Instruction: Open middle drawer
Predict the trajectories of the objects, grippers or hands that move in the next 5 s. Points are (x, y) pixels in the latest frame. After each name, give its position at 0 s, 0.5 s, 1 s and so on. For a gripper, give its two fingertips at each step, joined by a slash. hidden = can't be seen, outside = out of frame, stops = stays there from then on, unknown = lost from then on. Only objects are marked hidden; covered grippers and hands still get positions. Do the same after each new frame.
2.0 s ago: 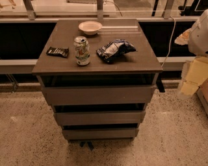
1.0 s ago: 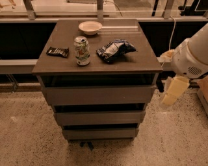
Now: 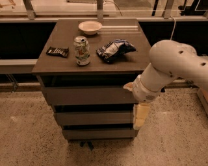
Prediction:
robot gripper: (124, 87)/(137, 128) (119, 99)/(132, 138) (115, 110)/(127, 147) (116, 115)/(126, 151) (118, 117)/(126, 153) (121, 117)/(129, 151) (124, 116)/(130, 149) (125, 114)/(130, 147) (124, 112)/(130, 145) (124, 110)/(129, 142) (123, 108)/(127, 139)

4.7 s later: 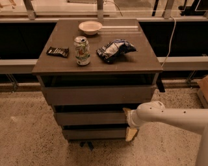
robot gripper: (123, 109)/(128, 141) (122, 108)/(126, 138) (121, 108)/(124, 135) (121, 110)/(121, 131) (121, 112)/(120, 126) (121, 112)/(120, 126) (121, 112)/(120, 126) (121, 112)/(120, 127) (121, 112)/(120, 129) (120, 111)/(124, 139) (120, 110)/(125, 141)

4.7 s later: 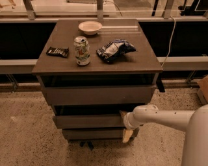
robot gripper: (120, 111)/(125, 142) (121, 110)/(125, 140) (122, 108)/(126, 138) (122, 108)/(125, 135) (121, 112)/(122, 130) (120, 115)/(119, 126) (119, 117)/(119, 127) stops

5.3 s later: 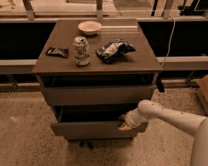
gray wooden drawer: (99, 121) (99, 121) (99, 121) (99, 121) (99, 121) (99, 124) (99, 126) (99, 127) stops
robot gripper: (119, 118)/(119, 129) (118, 112)/(121, 138) (118, 111)/(122, 141) (119, 113)/(123, 142) (121, 114)/(123, 142) (120, 124)/(121, 140) (120, 130)/(121, 141) (120, 131)/(121, 143) (120, 133)/(121, 144) stops

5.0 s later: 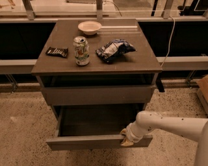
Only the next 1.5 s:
robot gripper: (120, 133)/(121, 145) (120, 133)/(121, 145) (119, 133)/(122, 150) (124, 123)/(130, 153)

